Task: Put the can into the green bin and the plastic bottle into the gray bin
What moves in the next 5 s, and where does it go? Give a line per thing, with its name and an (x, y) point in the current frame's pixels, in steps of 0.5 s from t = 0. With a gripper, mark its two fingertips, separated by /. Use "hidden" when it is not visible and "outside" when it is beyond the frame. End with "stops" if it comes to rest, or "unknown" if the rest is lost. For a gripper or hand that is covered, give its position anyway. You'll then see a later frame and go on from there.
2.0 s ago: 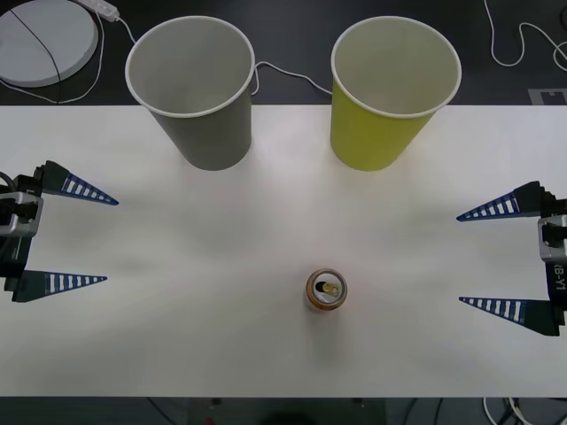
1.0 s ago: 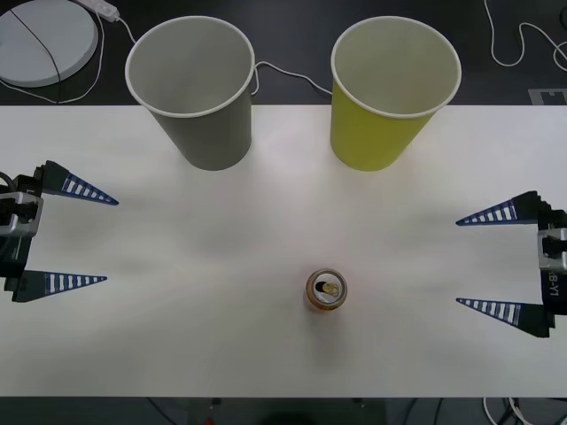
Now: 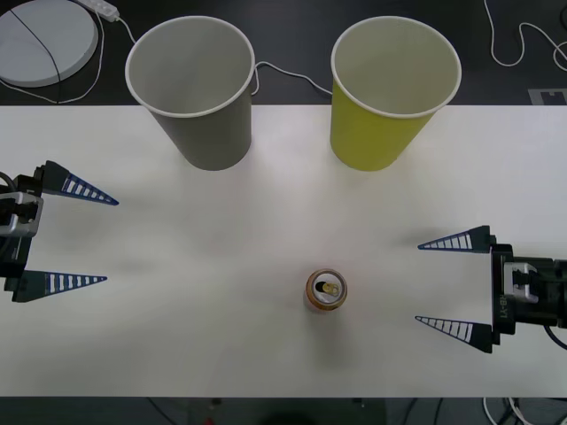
orange and red soda can: (326, 290) (326, 290) (326, 290) (326, 290) (326, 290) (326, 291) (323, 293) (335, 283) (364, 269) (405, 251) (444, 210)
robot's right gripper: (417, 318)/(419, 252) (388, 332)/(389, 268) (363, 331)/(367, 269) (327, 327)/(335, 268) (311, 328)/(319, 269) (304, 325)/(312, 270) (305, 304)/(307, 289) (315, 294)/(316, 280) (346, 278)/(348, 264) (387, 261)/(390, 247) (442, 240)/(446, 227)

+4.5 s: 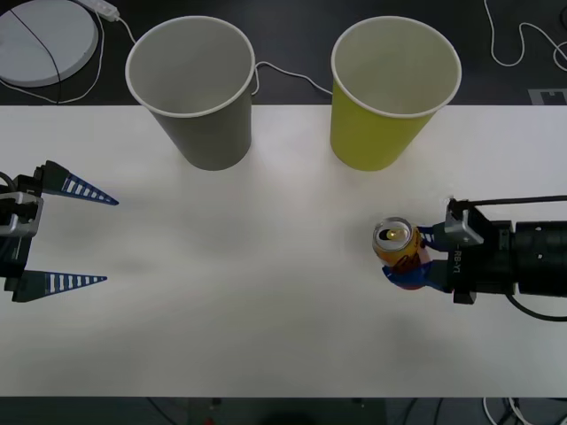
orange and red soda can: (402, 253) (441, 213) (480, 173) (514, 133) (478, 90) (442, 47) (416, 34) (407, 64) (398, 95) (393, 112) hidden
robot's right gripper: (384, 262)/(386, 248) (439, 241)/(443, 228) (484, 202)/(491, 191) (486, 145)/(493, 134) (450, 80)/(457, 70) (407, 49)/(416, 41) (404, 35)/(413, 25) (396, 48)/(429, 6) (418, 47)/(448, 4) (456, 91)/(472, 34) (484, 168)/(486, 100)

